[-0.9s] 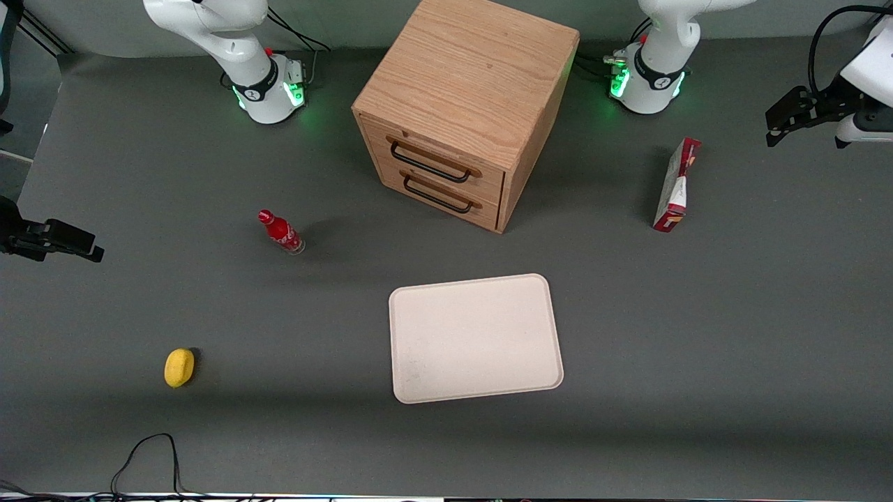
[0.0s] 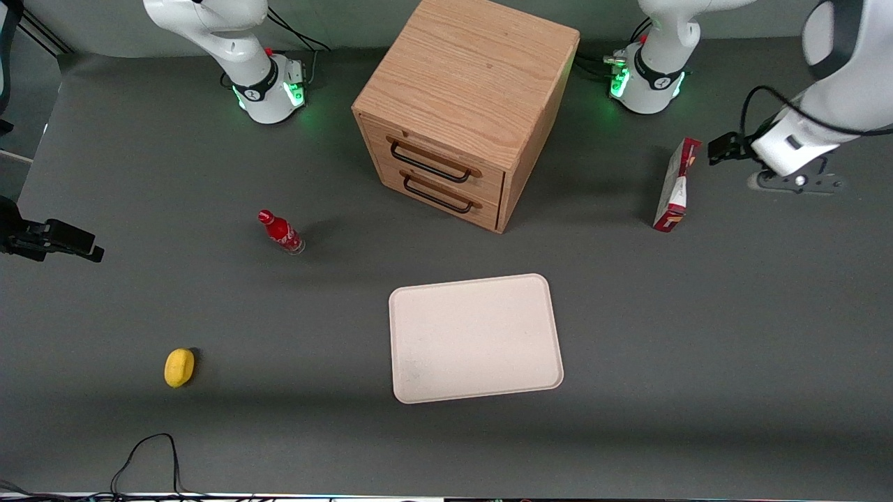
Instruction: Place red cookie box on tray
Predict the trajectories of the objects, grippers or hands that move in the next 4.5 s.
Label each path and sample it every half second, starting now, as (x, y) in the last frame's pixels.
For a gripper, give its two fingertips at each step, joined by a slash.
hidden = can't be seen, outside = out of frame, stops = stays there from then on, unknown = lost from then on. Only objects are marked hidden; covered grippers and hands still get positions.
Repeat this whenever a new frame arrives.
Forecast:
red cookie box: (677, 185) (677, 185) (677, 185) (684, 194) (692, 203) (700, 211) (665, 260) (587, 305) (547, 314) (540, 321)
right gripper: (712, 162)/(709, 148) (668, 173)/(691, 178) (660, 183)/(689, 190) (671, 191)/(696, 198) (682, 200)/(703, 206) (693, 209)/(710, 214) (657, 259)/(676, 262) (577, 311)/(598, 310) (535, 327)/(555, 326) (529, 331)/(548, 330)

